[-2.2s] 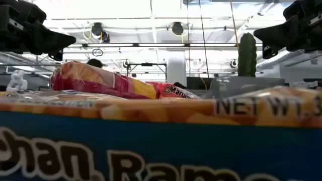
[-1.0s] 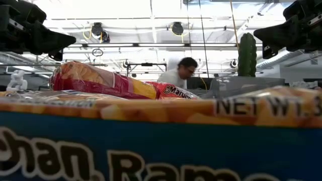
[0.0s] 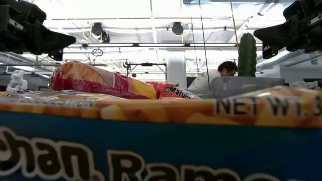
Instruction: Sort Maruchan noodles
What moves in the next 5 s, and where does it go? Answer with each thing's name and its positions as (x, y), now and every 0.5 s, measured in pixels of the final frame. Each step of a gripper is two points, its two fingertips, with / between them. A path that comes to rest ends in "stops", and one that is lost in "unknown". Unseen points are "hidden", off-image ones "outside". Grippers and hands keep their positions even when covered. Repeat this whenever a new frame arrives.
robot's left gripper: (75, 40)/(74, 40) (75, 40)/(74, 40) (75, 40)/(74, 40) (75, 40)/(74, 40) (75, 40)/(74, 40) (75, 40)/(74, 40) (75, 34)/(75, 34) outside outside (111, 6)/(111, 6) (125, 32)/(122, 28)
robot's right gripper: (257, 42)/(257, 42) (257, 42)/(257, 42) (257, 42)/(257, 42) (257, 42)/(257, 42) (257, 42)/(257, 42) (257, 42)/(257, 42) (257, 42)/(257, 42) (255, 46)/(255, 46) (252, 54)/(252, 54) (252, 57)/(252, 57) (251, 67)/(251, 67)

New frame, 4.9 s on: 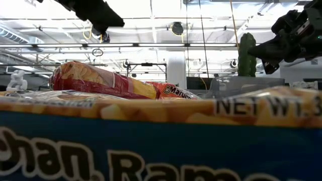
orange ramen packet: (167, 96) (167, 96) (167, 96) (170, 96) (171, 91) (157, 65) (142, 40) (144, 34) (146, 27) (148, 21) (150, 24)
gray plastic bin: (246, 95) (246, 95) (246, 95) (249, 95) (253, 95) stops
robot's left gripper: (125, 26)/(123, 23) (128, 58)/(124, 54) (140, 81)/(136, 80) (148, 92)/(143, 94) (150, 87)/(148, 87) (154, 60)/(154, 60) (143, 11)/(143, 11) outside outside outside outside
robot's right gripper: (251, 65)/(251, 65) (251, 72)/(251, 72) (251, 76)/(251, 76) (252, 79)/(252, 79) (252, 79)/(252, 79) (245, 52)/(245, 52) (233, 28)/(233, 28) (206, 15)/(206, 15) (191, 5)/(189, 14) outside/(168, 18) outside/(154, 21)

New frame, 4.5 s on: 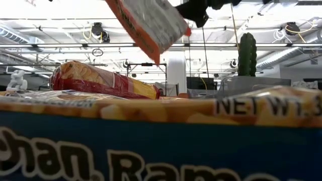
orange ramen packet: (148, 21) (150, 24) (153, 27) (155, 30) (197, 40) (216, 57) (222, 75) (227, 84) (228, 81) (213, 90) (213, 90)
gray plastic bin: (253, 95) (253, 95) (253, 95) (253, 95) (253, 95) (253, 95) (253, 95) (252, 95) (244, 95) stops
robot's right gripper: outside/(168, 18) outside/(154, 21) (161, 14)/(158, 23) (173, 25)/(170, 32) (211, 36)/(209, 39) (228, 58)/(225, 58) (233, 77)/(229, 74) (240, 86)/(236, 84) (238, 83)/(234, 82) (230, 84)/(224, 78) (226, 75)/(220, 73)

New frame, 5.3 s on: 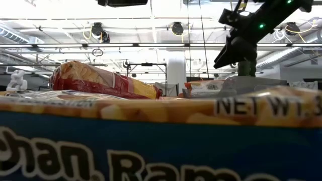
orange ramen packet: (213, 90) (213, 91) (207, 100) stops
dark red and yellow ramen packet: (103, 84) (103, 84) (103, 84) (103, 84) (103, 84) (103, 84) (103, 84) (103, 84) (99, 81) (92, 75) (107, 64)
robot's left gripper: (147, 1)/(148, 0) (148, 3)/(149, 2) (148, 4)/(149, 3) (148, 5)/(148, 3) (144, 15)/(143, 12) (122, 17)/outside (46, 33)/outside (68, 78)/(40, 81) (79, 93)/(60, 97) (79, 80)/(76, 80) (95, 45)/(95, 45)
robot's right gripper: (215, 69)/(216, 65) (217, 86)/(217, 84) (226, 73)/(224, 74) (217, 53)/(216, 54) (199, 28)/(198, 30) (187, 41)/(187, 42) (187, 51)/(187, 53) stops

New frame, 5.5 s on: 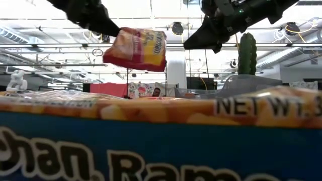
dark red and yellow ramen packet: (137, 49) (151, 48) (154, 48) (156, 49) (156, 48) (156, 47) (156, 51) (155, 58) (157, 67) (160, 77) (162, 87)
robot's left gripper: (127, 37)/(127, 37) (134, 42)/(134, 42) (135, 44)/(135, 44) (134, 46)/(134, 46) (135, 53)/(135, 53) (138, 56)/(138, 55) (132, 57)/(135, 54) (108, 56)/(111, 53) (105, 60)/(108, 58) (104, 59)/(107, 55) (104, 58)/(106, 55)
robot's right gripper: (184, 49)/(185, 51) (176, 40)/(177, 45) (168, 54)/(169, 41) (168, 66)/(167, 46) (168, 60)/(167, 42) (168, 55)/(168, 46) (168, 59)/(168, 51) (165, 68)/(165, 60) (157, 72)/(157, 66) (168, 89)/(166, 84) (170, 91)/(167, 85)

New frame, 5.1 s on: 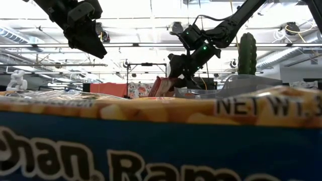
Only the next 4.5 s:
dark red and yellow ramen packet: (163, 89) (167, 94) (169, 98) (169, 98) (169, 98) (169, 98) (169, 98) (169, 98) hidden hidden
blue ramen packet: (161, 140) (161, 140) (161, 140) (161, 140) (161, 140) (161, 140) (161, 140) (162, 141) (161, 129) (161, 124)
robot's left gripper: (104, 58)/(106, 55) (104, 56)/(106, 52) (106, 48)/(108, 42) (104, 42)/(103, 34) (126, 31)/(126, 22) (137, 43)/(130, 33) (90, 62)/(46, 59) (91, 127)/(49, 149) (95, 111)/(69, 122) (96, 100)/(95, 101)
robot's right gripper: (171, 92)/(168, 86) (177, 90)/(173, 83) (189, 72)/(187, 68) (206, 66)/(203, 70) (217, 30)/(208, 40) (217, 11)/(207, 23) (219, 16)/(209, 27) (221, 17)/(211, 30) (219, 21)/(210, 32) (218, 22)/(210, 32)

